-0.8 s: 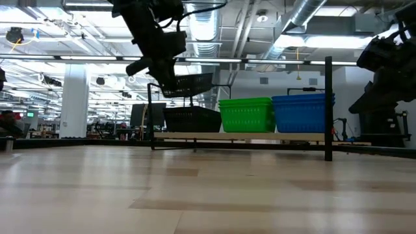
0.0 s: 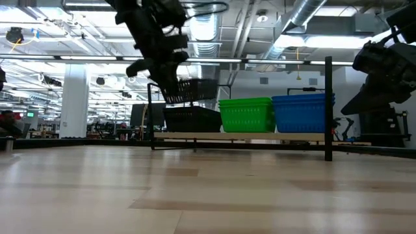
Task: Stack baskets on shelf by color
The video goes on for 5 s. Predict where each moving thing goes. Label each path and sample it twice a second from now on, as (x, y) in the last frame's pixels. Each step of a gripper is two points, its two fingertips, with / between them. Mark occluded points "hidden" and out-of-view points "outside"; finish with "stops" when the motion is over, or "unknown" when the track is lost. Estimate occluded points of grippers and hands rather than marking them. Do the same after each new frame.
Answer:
black plastic basket: (190, 91) (191, 103) (194, 99) (193, 110) (191, 116) (191, 116) (194, 116) stops
robot's left gripper: (176, 94)/(176, 94) (176, 106)/(176, 106) (182, 99)/(181, 100) (179, 93)/(173, 94) (169, 94)/(167, 94) (171, 115)/(171, 115) (175, 114)/(175, 114) (186, 87)/(186, 87) (170, 22)/(170, 22) outside (132, 32)/(132, 32)
robot's right gripper: (351, 137)/(350, 138) (351, 136)/(350, 138) (351, 136)/(350, 138) (351, 136)/(350, 138) (351, 136)/(350, 138) (351, 136)/(350, 138) (346, 130)/(345, 132) (332, 100)/(331, 102) (358, 30)/(353, 35) (370, 37)/(364, 41) (354, 41)/(349, 45)

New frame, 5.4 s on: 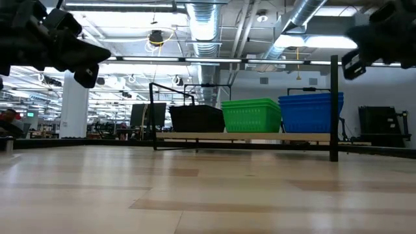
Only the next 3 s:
robot's right gripper: (350, 58)/(346, 61) (351, 70)/(347, 73) stops

